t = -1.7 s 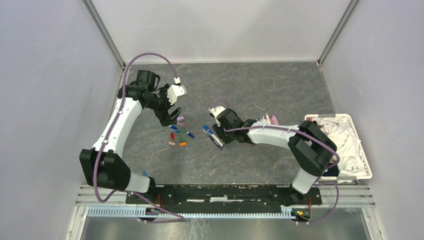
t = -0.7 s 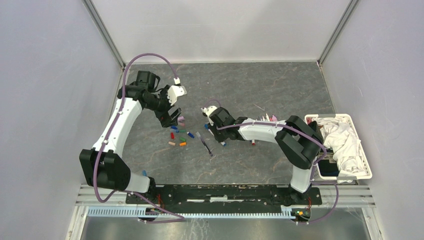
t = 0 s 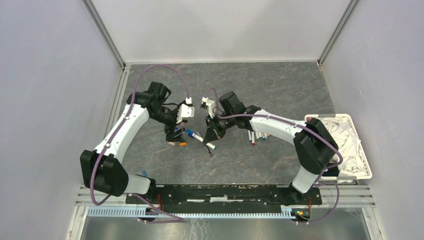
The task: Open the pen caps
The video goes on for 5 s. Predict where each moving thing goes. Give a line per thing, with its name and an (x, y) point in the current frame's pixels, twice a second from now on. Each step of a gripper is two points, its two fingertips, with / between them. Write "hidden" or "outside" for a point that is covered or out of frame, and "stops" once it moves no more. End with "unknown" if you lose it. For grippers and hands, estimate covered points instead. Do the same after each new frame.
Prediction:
white marker with blue ends: (201, 139) (201, 145) (202, 146) (219, 147) (248, 137) (261, 130) stops
wide blue marker cap: (190, 133) (189, 140) hidden hidden hidden hidden hidden (196, 123) (195, 124) hidden (194, 126)
orange cap: (183, 144) (183, 144) (183, 144) (183, 144) (183, 144) (183, 144) (183, 144) (183, 144) (183, 144) (177, 148) (169, 152)
blue cap with white tip: (190, 135) hidden hidden (190, 135) (190, 135) (191, 136) (193, 138) (193, 138) (193, 138) (189, 142) (185, 148)
robot's left gripper: (187, 123)/(186, 141) (190, 140)/(188, 144) (190, 142)/(190, 144) (187, 134)/(186, 136) (185, 127)/(185, 128) (188, 128)/(189, 132) (188, 123)/(191, 134) (182, 102)/(190, 118) (163, 90)/(176, 105) (167, 96)/(179, 110) (180, 120)/(183, 137)
robot's right gripper: (205, 141)/(205, 141) (203, 147)/(203, 147) (195, 147)/(196, 146) (209, 146)/(209, 146) (244, 129)/(245, 128) (262, 122)/(263, 121) (260, 125)/(268, 124) (237, 125)/(246, 122) (204, 144)/(210, 138) (205, 144)/(207, 143) (212, 138)/(212, 138)

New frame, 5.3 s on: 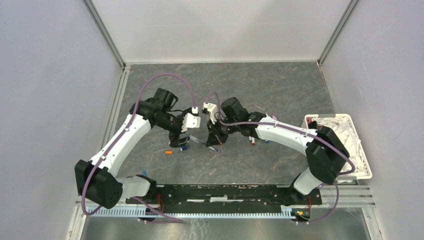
thin dark purple pen: (204, 144) (205, 149) (204, 148) (204, 148) (218, 145) (239, 139) (248, 132) (246, 131) (237, 128) (229, 124) (226, 123)
translucent pen cap: (194, 139) (195, 145) (194, 145) hidden hidden hidden hidden hidden (186, 128) stops
robot's left gripper: (192, 127)/(190, 146) (195, 136)/(193, 147) (195, 145)/(194, 147) (195, 146)/(195, 147) (189, 138)/(189, 139) (188, 132)/(188, 133) (190, 126)/(192, 133) (190, 110)/(196, 126) (172, 93)/(184, 106) (157, 105)/(173, 110) (160, 113)/(176, 117)
robot's right gripper: (207, 144)/(207, 144) (205, 149)/(205, 149) (203, 146)/(203, 146) (196, 150)/(198, 147) (210, 150)/(210, 150) (233, 136)/(233, 136) (243, 125)/(244, 125) (246, 126)/(252, 125) (246, 118)/(262, 115) (287, 122)/(307, 126) (299, 125)/(318, 133)

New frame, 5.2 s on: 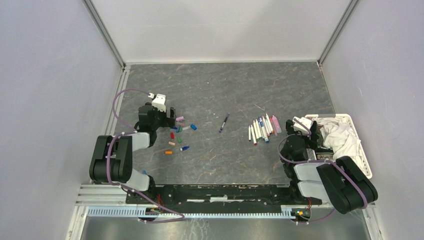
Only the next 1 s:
robot's right gripper: (300, 124)/(319, 132) (293, 114)/(313, 119) (290, 115)/(310, 117)

